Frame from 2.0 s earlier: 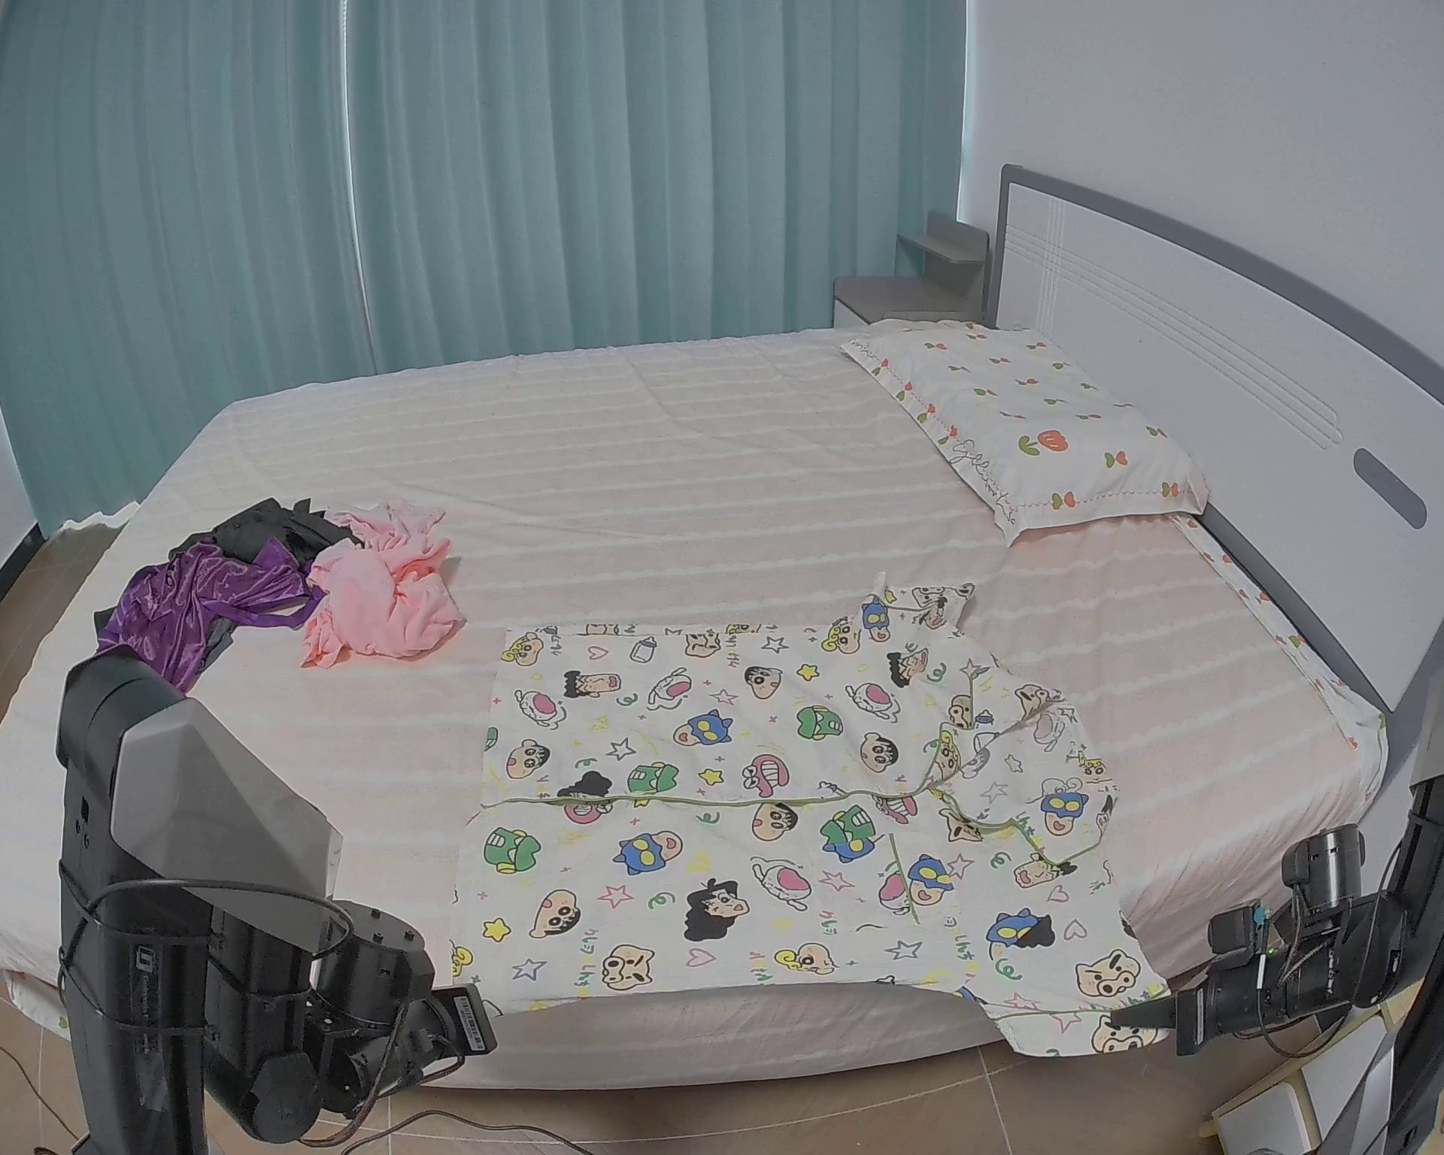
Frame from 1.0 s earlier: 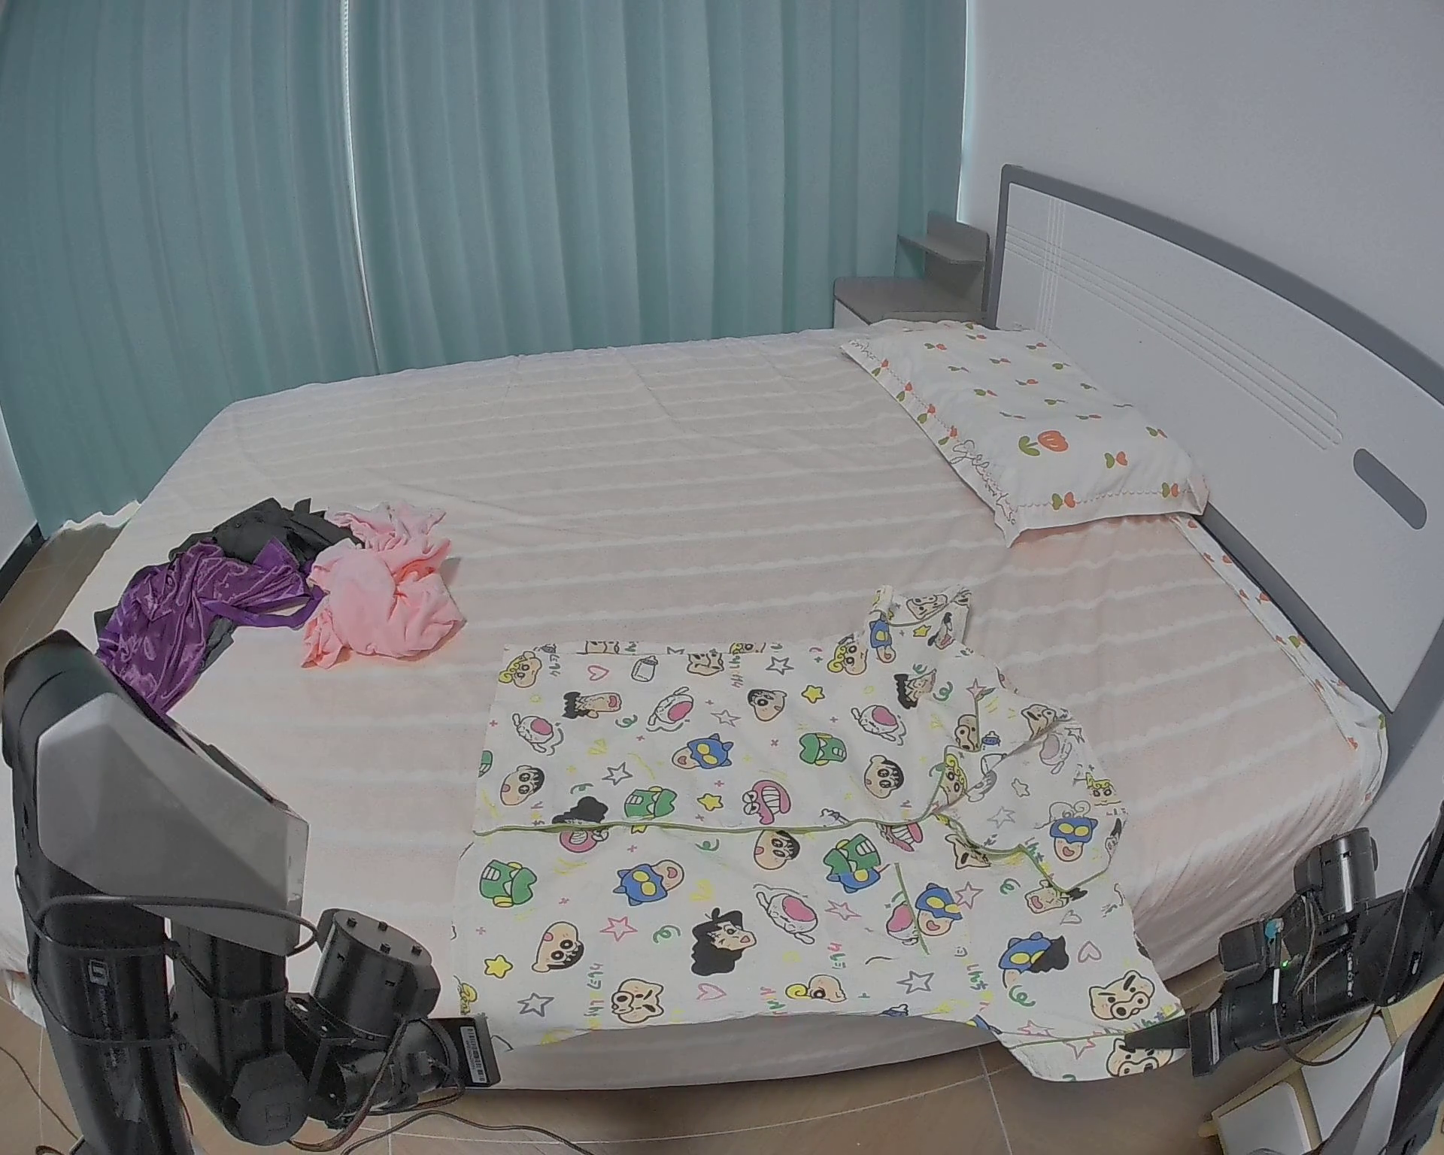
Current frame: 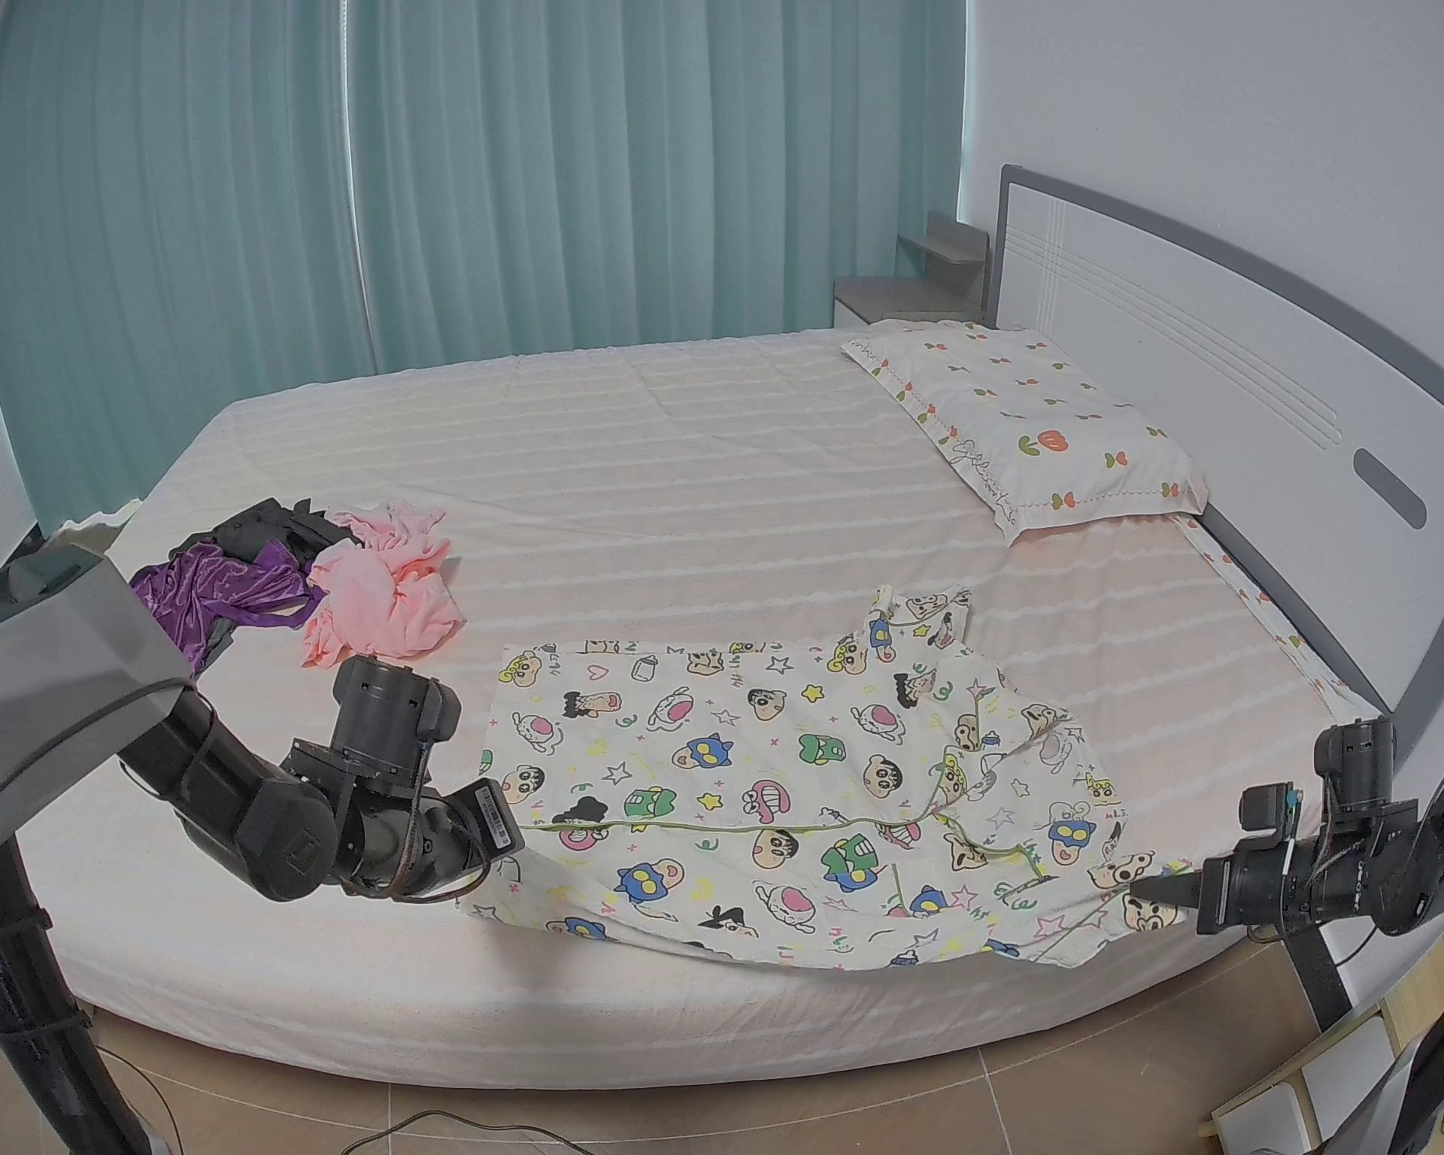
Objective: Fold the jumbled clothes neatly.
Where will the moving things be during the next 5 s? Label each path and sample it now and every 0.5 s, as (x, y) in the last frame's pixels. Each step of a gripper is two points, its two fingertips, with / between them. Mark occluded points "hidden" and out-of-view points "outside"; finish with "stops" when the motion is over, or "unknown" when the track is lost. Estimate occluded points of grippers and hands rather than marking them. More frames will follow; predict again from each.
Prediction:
white cartoon-print pajama shirt: (810, 794) (805, 781) (799, 769) stops
robot's left gripper: (493, 842)/(498, 840) (495, 805)/(499, 802) (480, 768)/(484, 765) (479, 774)/(482, 771) (475, 773)/(478, 770) (491, 777)/(494, 774) (462, 797)/(531, 734) (452, 822)/(515, 746) (449, 844)/(497, 755) (447, 866)/(497, 778) (448, 868)/(497, 781)
robot's right gripper: (1133, 881)/(1136, 880) (1120, 821)/(1123, 820) (1098, 777)/(1101, 777) (1078, 751)/(1081, 751) (1055, 738)/(1058, 738) (1055, 739)/(1058, 740) (1034, 717)/(1090, 741) (1068, 686)/(1112, 749) (1017, 700)/(1060, 768) (994, 739)/(1042, 804) (984, 760)/(1037, 823)

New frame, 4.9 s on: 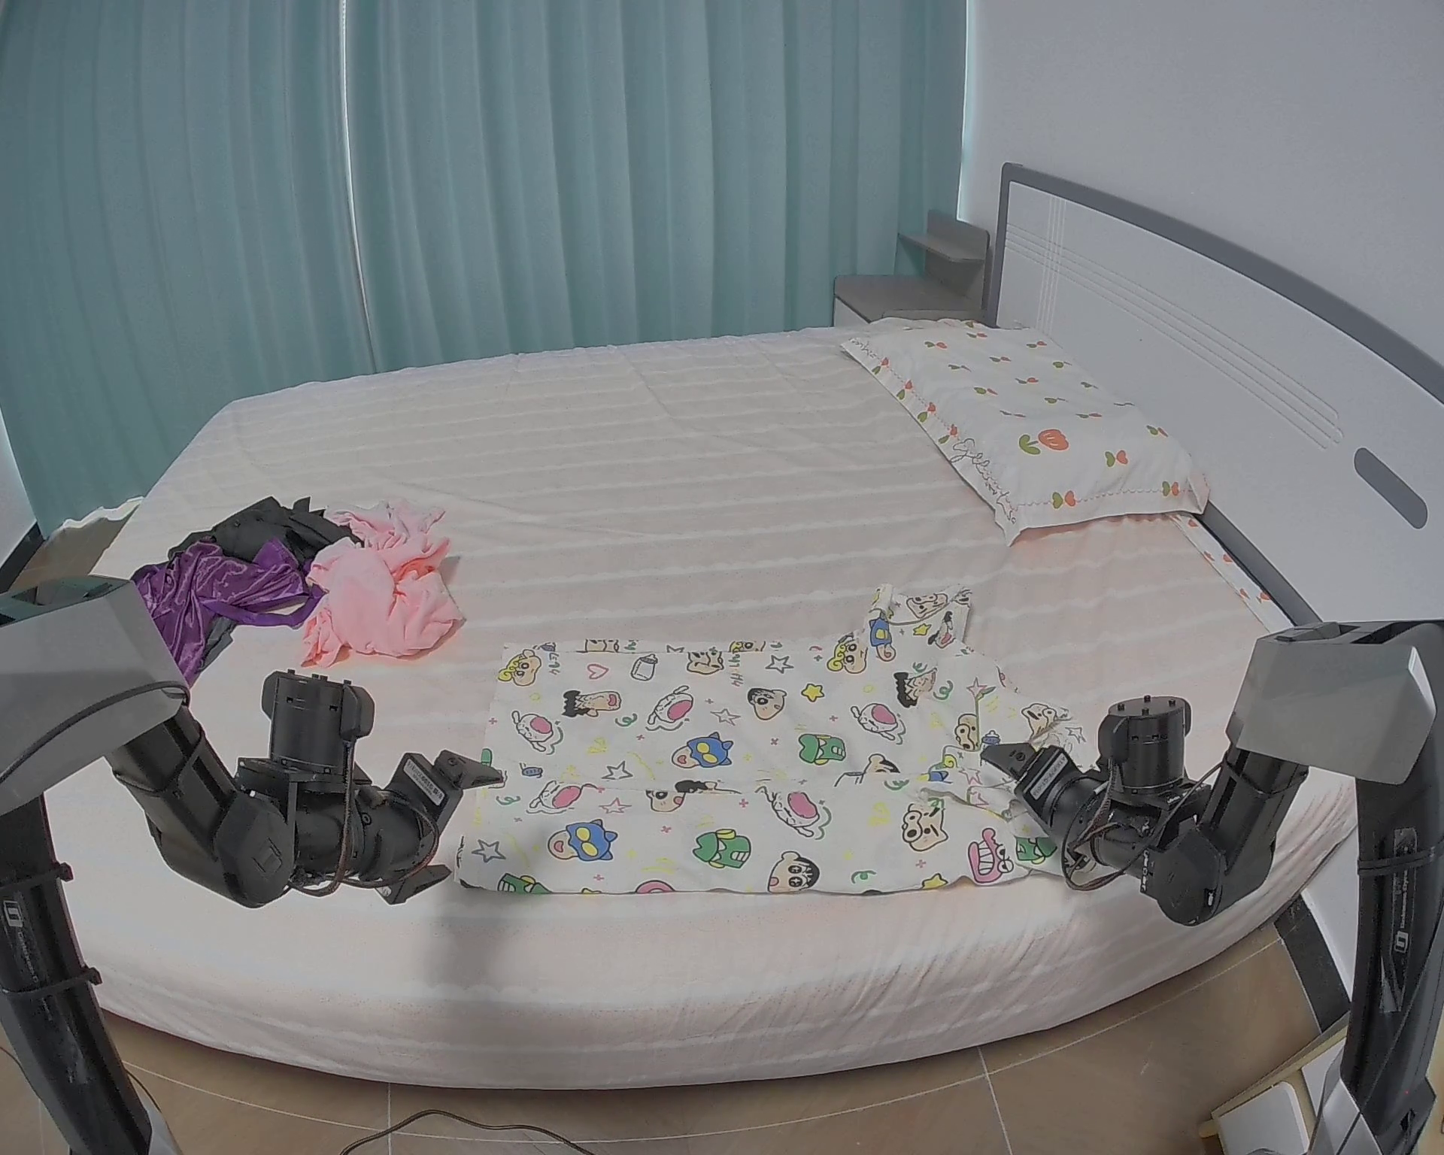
robot's right gripper: (987, 758)/(1039, 821) (986, 759)/(1025, 805) (1023, 770)/(1026, 773) (1037, 763)/(1040, 766) (1031, 795)/(1035, 797) (1018, 821)/(1022, 823) (974, 835)/(1044, 860) (967, 870)/(1067, 901) (1048, 834)/(1131, 878) (1074, 789)/(1139, 843) (1068, 805)/(1114, 840)

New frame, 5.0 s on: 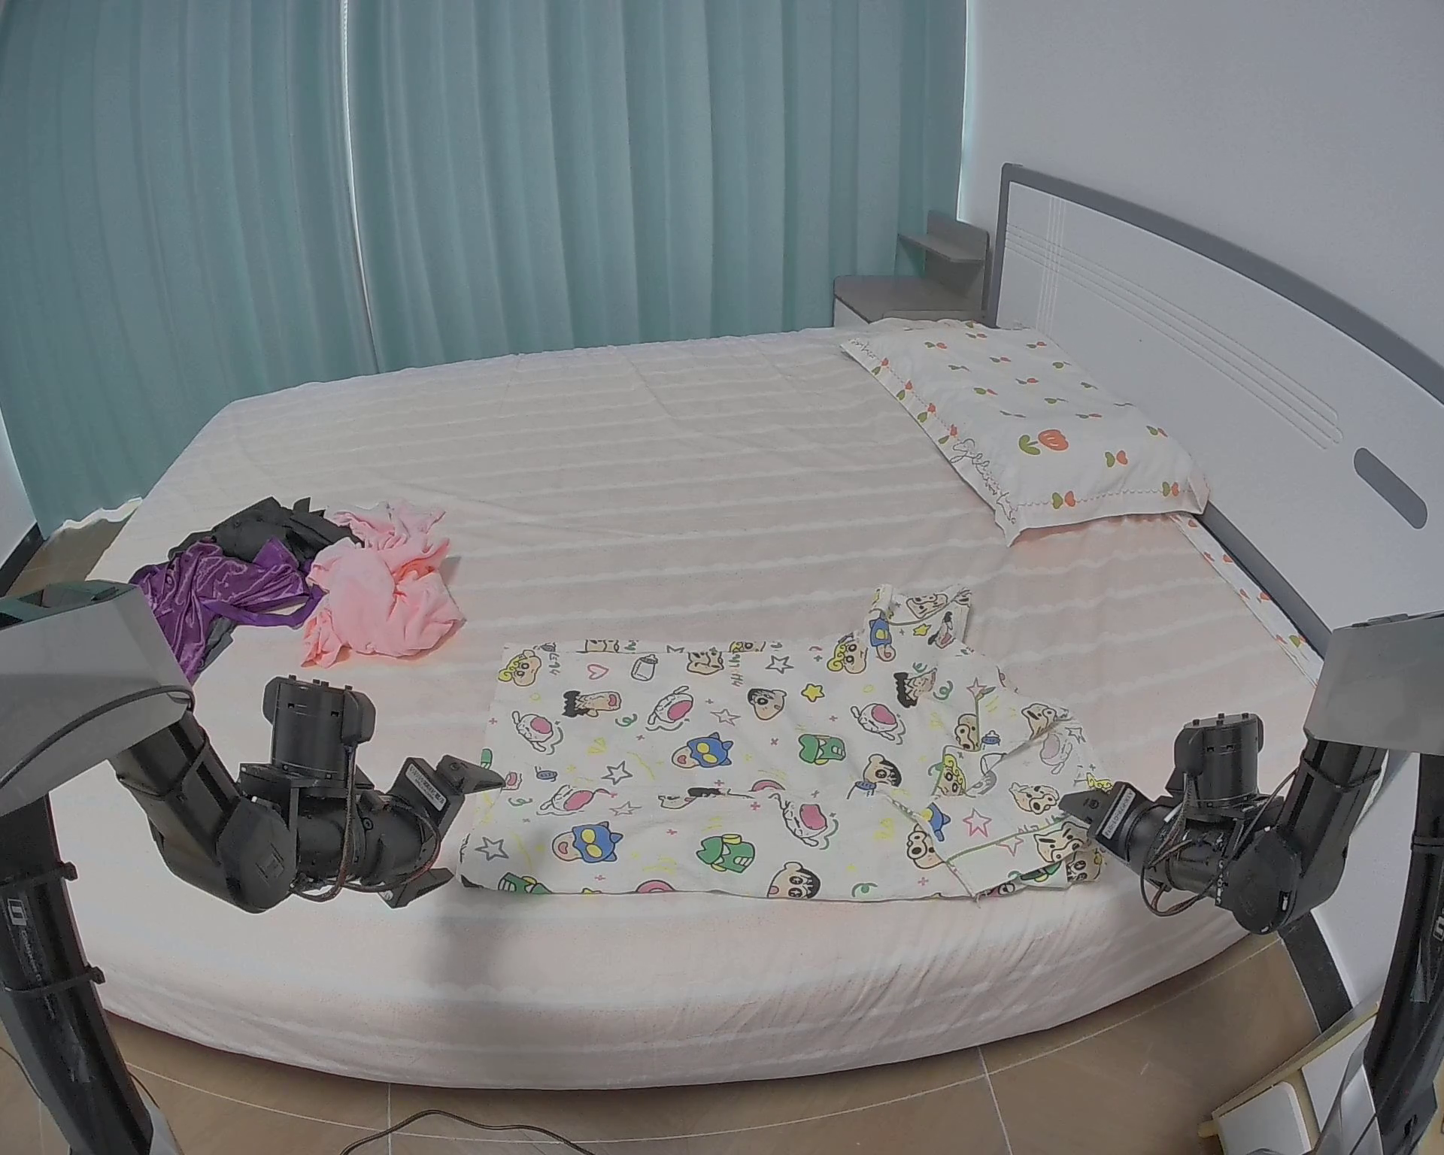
white cartoon-print pajama shirt: (792, 767) (792, 767) (792, 767) (792, 767) (793, 774) (796, 810) (794, 840) (772, 845) (749, 850) (736, 853) (735, 853)
robot's left gripper: (450, 871)/(500, 785) (450, 871)/(500, 785) (450, 871)/(500, 785) (450, 871)/(500, 785) (453, 853)/(499, 767) (457, 863)/(505, 778) (467, 880)/(519, 797) (436, 865)/(504, 807) (411, 864)/(488, 856) (409, 905)/(485, 902) (397, 921)/(473, 921)
robot's right gripper: (1068, 805)/(1114, 840) (1086, 825)/(1089, 828) (1087, 831)/(1090, 833) (1056, 825)/(1123, 866) (1077, 794)/(1142, 840) (1078, 798)/(1143, 844) (1077, 801)/(1142, 847) (1070, 809)/(1136, 854) (1044, 841)/(1113, 880) (1028, 887)/(1101, 915) (1027, 894)/(1100, 921)

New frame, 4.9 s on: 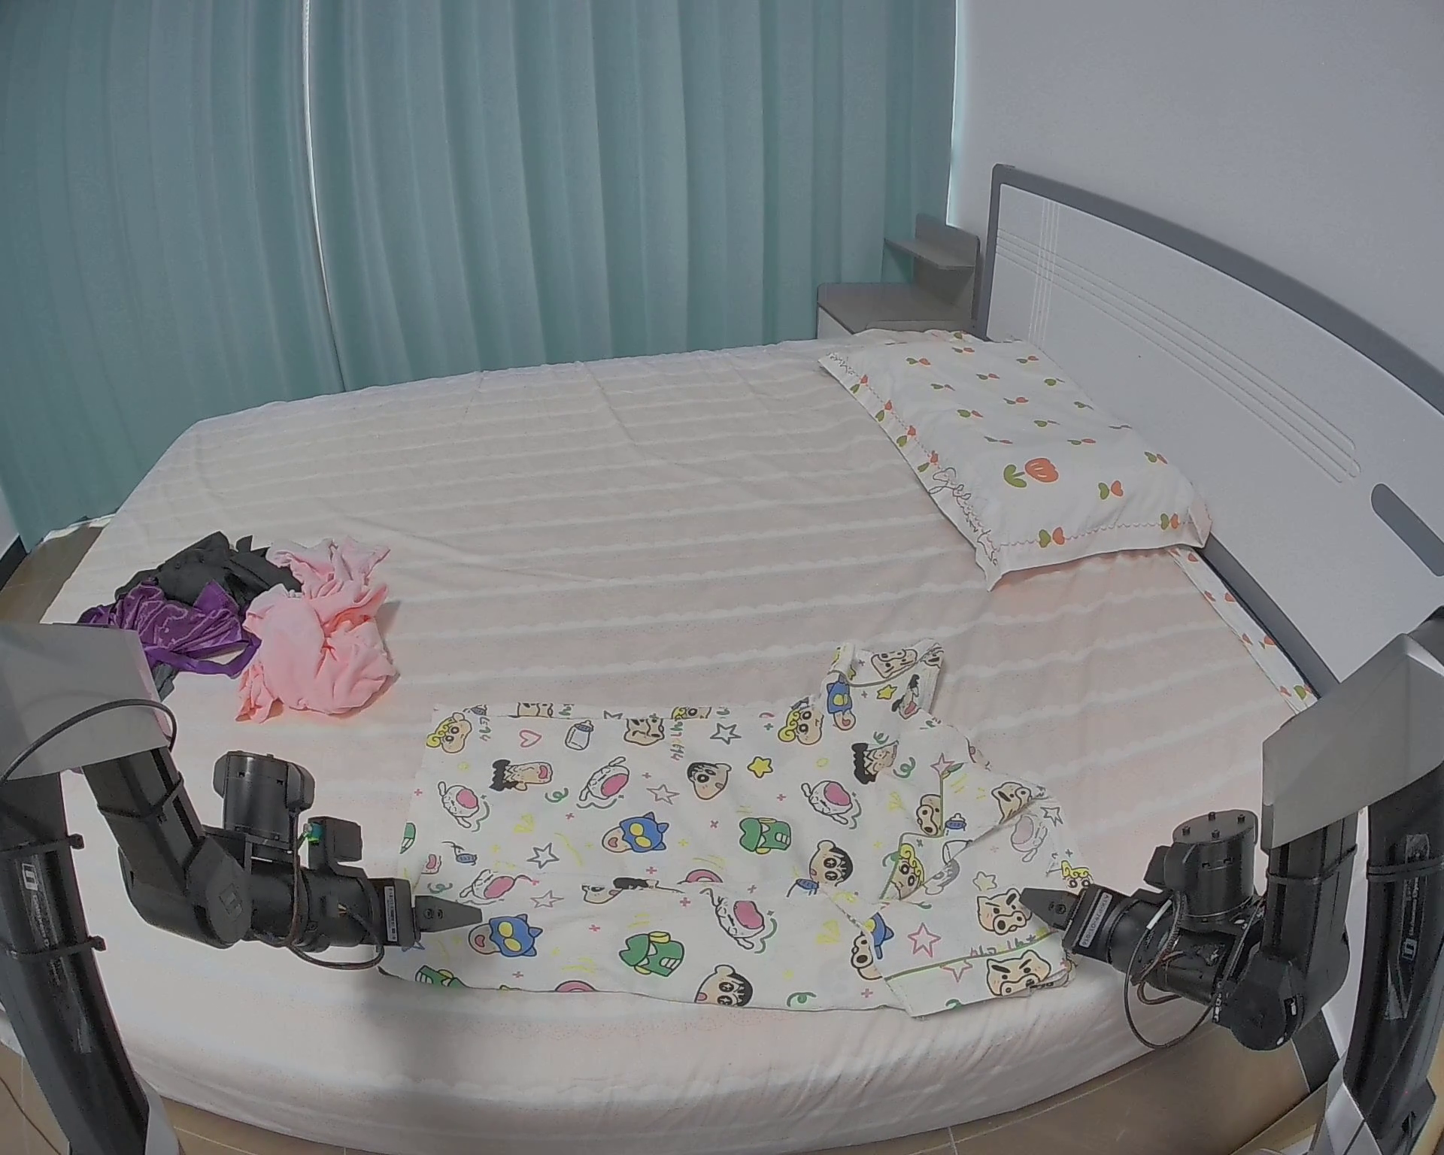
white cartoon-print pajama shirt: (736, 853) (734, 854) (732, 856) (731, 857) (731, 857) (731, 857) (731, 860) (732, 875) stops
robot's left gripper: (399, 918)/(474, 918) (429, 927)/(436, 927) (415, 964)/(419, 965) (408, 977)/(415, 978) (367, 935)/(443, 933) (383, 876)/(450, 839) (385, 844)/(448, 800) (387, 817)/(452, 775) (408, 767)/(477, 729) (430, 742)/(498, 709) (428, 750)/(494, 718)
robot's right gripper: (1027, 893)/(1100, 921) (1027, 894)/(1100, 921) (1027, 894)/(1100, 921) (1027, 894)/(1100, 921) (1027, 894)/(1100, 921) (1042, 865)/(1113, 897) (1051, 812)/(1119, 848) (1047, 788)/(1115, 827) (1046, 774)/(1115, 814) (1055, 792)/(1125, 832) (1053, 799)/(1123, 838)

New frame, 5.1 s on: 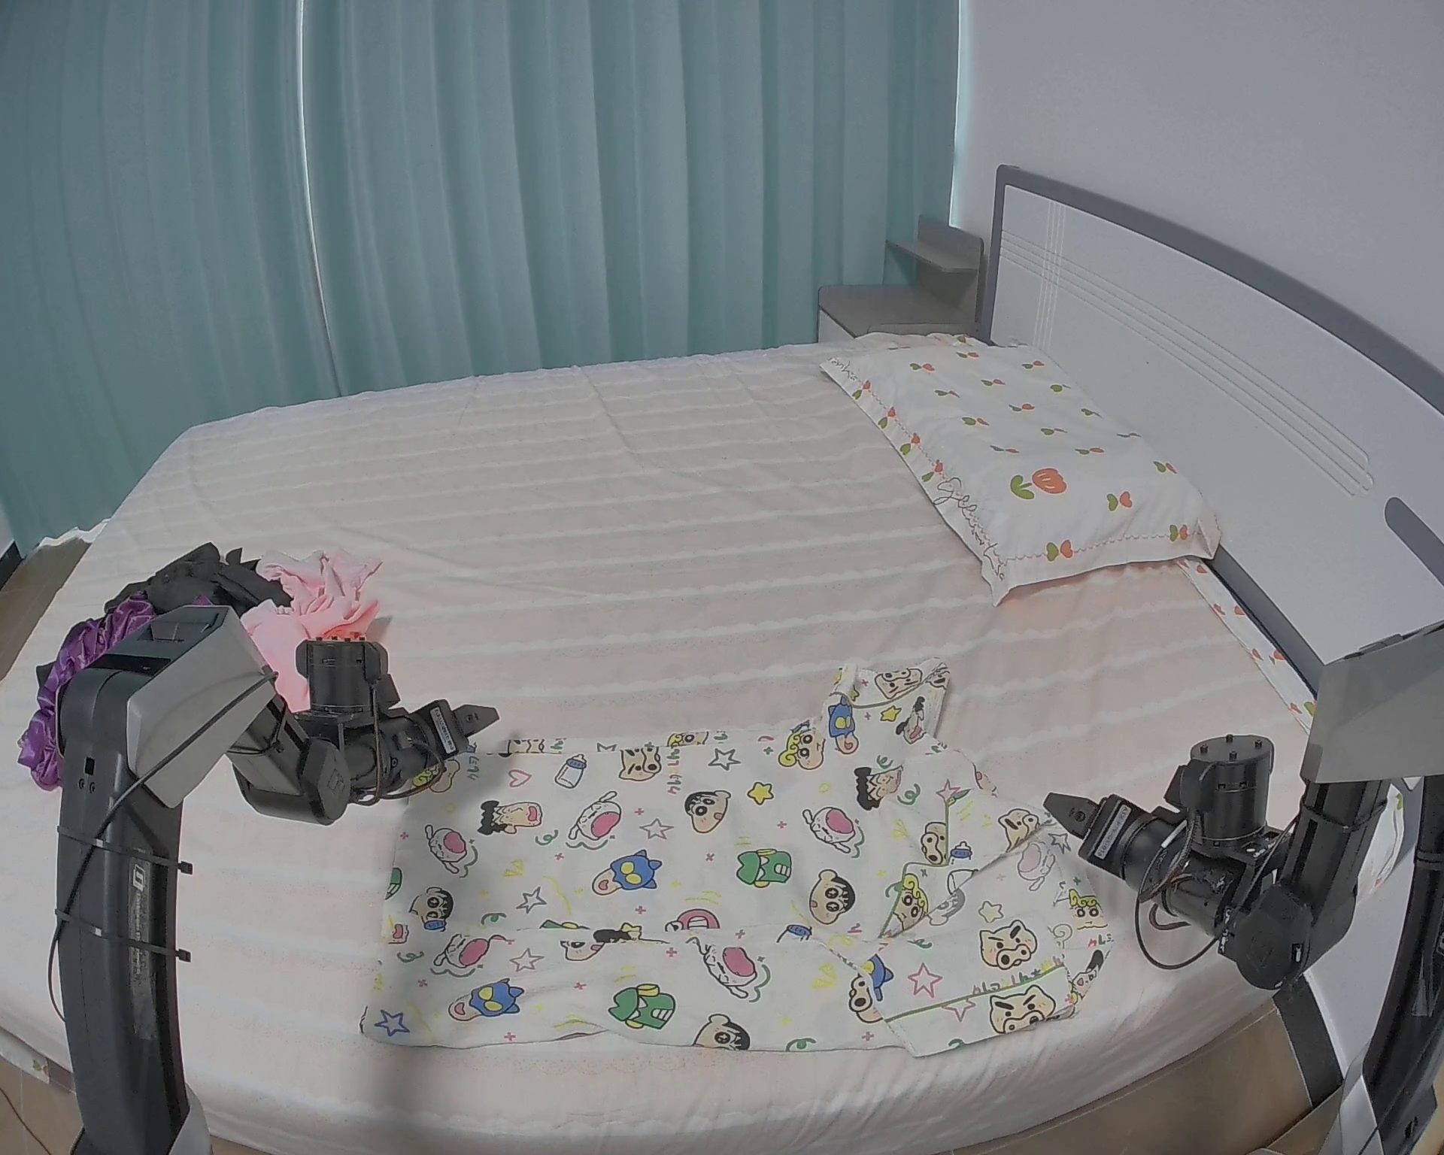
robot's left gripper: (426, 750)/(493, 718) (412, 752)/(478, 718) (445, 769)/(496, 742) (467, 755)/(470, 753) (446, 739)/(449, 736) (443, 740)/(447, 738) (448, 742)/(451, 740) (444, 730)/(447, 728) (431, 694)/(434, 692) (426, 668)/(430, 665) (427, 670)/(431, 668)
robot's right gripper: (1052, 800)/(1123, 839) (1050, 798)/(1121, 836) (1045, 788)/(1116, 827) (1006, 718)/(1080, 756) (941, 692)/(1020, 719) (867, 713)/(949, 734) (909, 726)/(913, 727) (931, 711)/(934, 712) (939, 680)/(943, 681) (938, 655)/(941, 656) (942, 658)/(945, 659)

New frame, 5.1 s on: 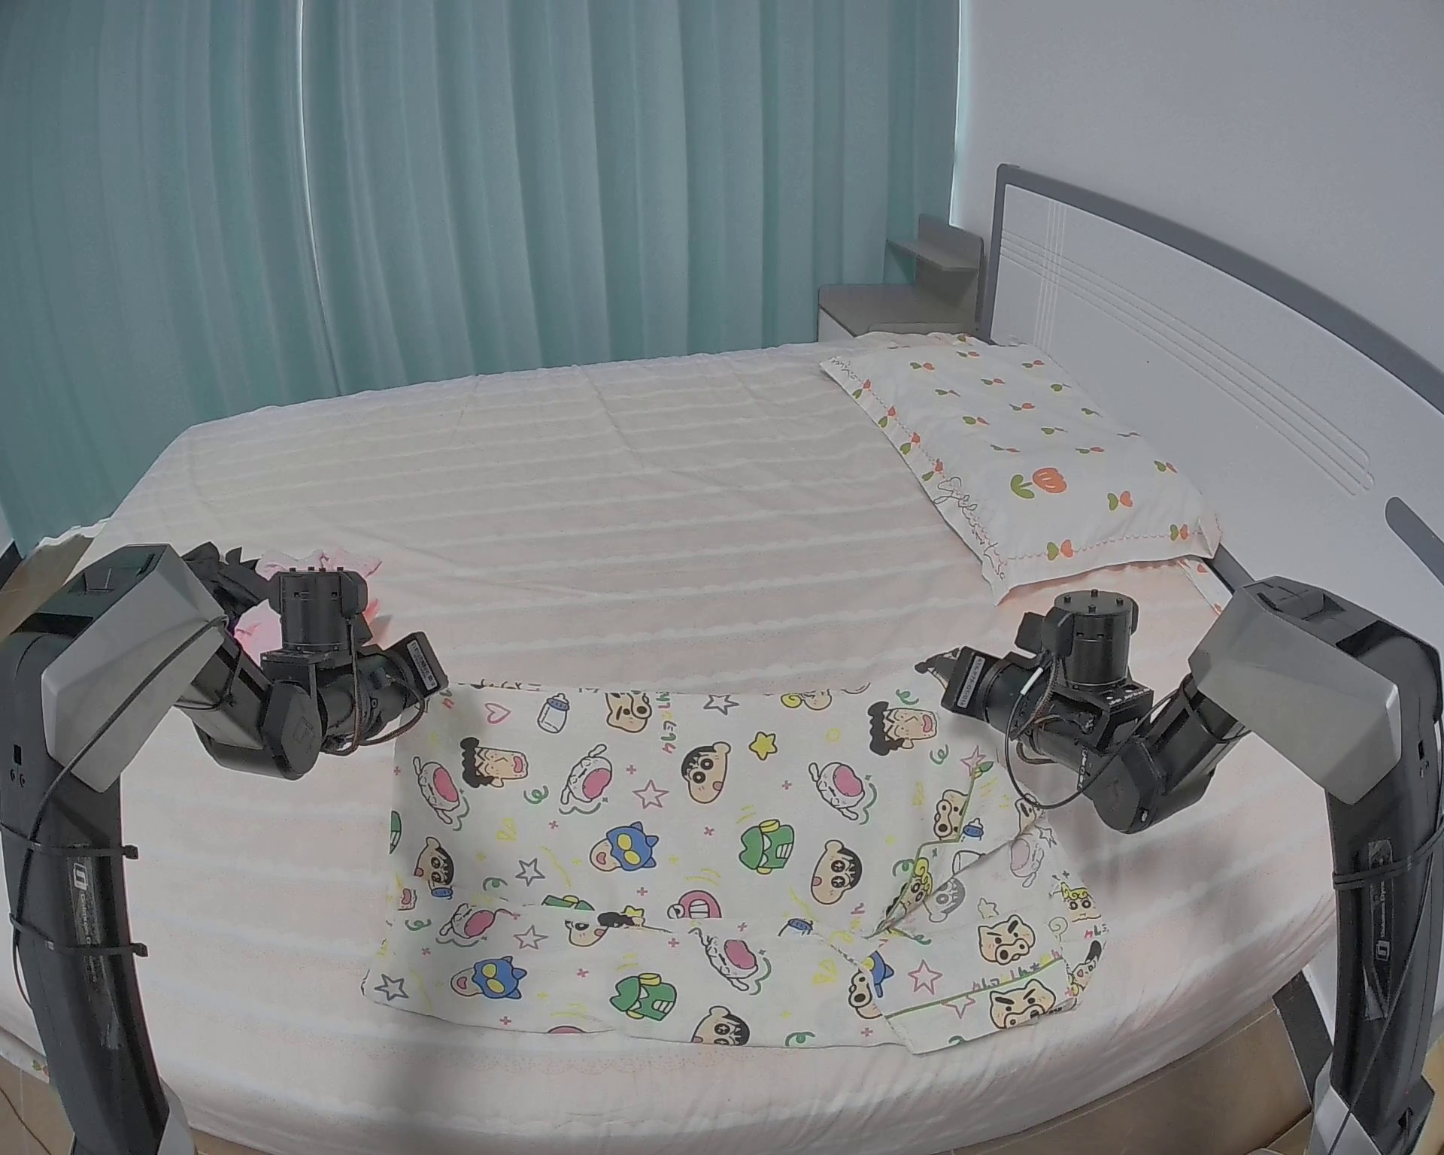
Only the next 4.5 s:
white cartoon-print pajama shirt: (731, 862) (731, 873) (731, 897) (736, 919) (740, 936) stops
robot's left gripper: (428, 678)/(432, 676) (421, 695)/(425, 693) (409, 740)/(413, 738) (412, 811)/(416, 810) (414, 858)/(420, 857) (370, 900)/(448, 868) (362, 867)/(400, 786) (367, 826)/(392, 737) (375, 849)/(406, 767) (377, 856)/(409, 774)
robot's right gripper: (944, 664)/(948, 665) (962, 698)/(965, 698) (979, 757)/(982, 757) (988, 831)/(992, 830) (991, 909)/(994, 908) (978, 906)/(1059, 894) (1028, 826)/(1102, 831) (902, 796)/(980, 801) (909, 870)/(984, 887) (937, 866)/(1014, 884)

